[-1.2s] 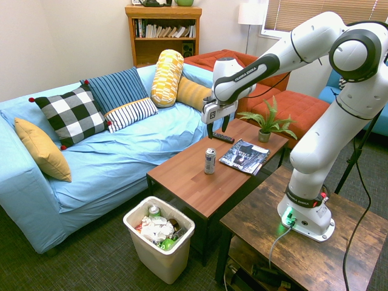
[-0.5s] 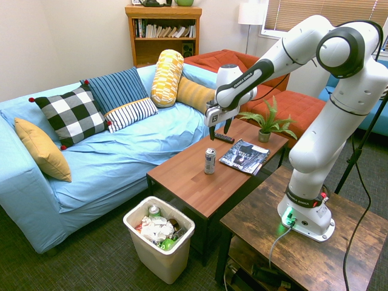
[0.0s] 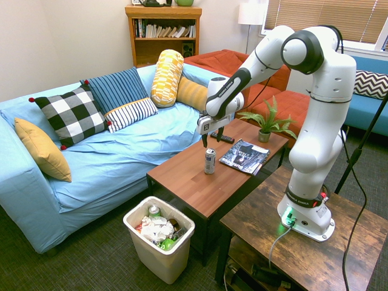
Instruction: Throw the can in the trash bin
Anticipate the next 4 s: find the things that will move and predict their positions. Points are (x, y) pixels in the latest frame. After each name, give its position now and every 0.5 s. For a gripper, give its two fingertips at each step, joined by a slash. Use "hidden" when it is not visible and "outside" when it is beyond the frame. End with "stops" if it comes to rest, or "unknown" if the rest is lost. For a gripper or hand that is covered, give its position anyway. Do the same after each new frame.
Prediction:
silver drink can: (210, 161) (210, 161) (210, 161) (200, 161) (189, 160) (170, 169) (162, 180) (155, 194) (154, 201)
robot gripper: (206, 147)/(218, 141) (204, 153)/(217, 147) (203, 159)/(215, 153) (194, 159)/(205, 153) (184, 158)/(193, 152) (165, 166)/(175, 160) (157, 178)/(167, 172) (149, 193)/(159, 186) (148, 199)/(158, 192)

